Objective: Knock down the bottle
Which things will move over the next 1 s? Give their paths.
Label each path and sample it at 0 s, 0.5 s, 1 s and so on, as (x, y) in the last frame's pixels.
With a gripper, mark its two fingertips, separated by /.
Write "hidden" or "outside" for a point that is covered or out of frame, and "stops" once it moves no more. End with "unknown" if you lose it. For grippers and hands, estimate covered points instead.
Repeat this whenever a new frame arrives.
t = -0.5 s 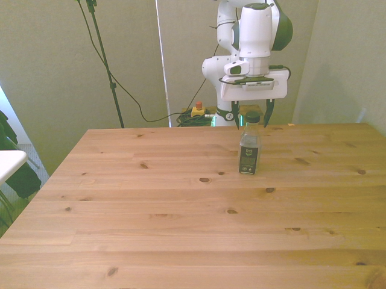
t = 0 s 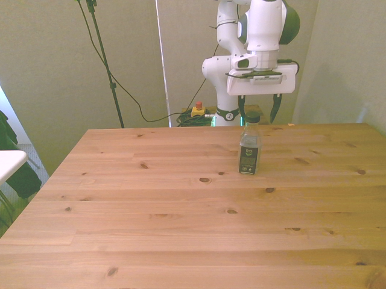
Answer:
robot gripper: (245, 124)/(271, 123) (249, 115)/(267, 115) (248, 117)/(255, 118)

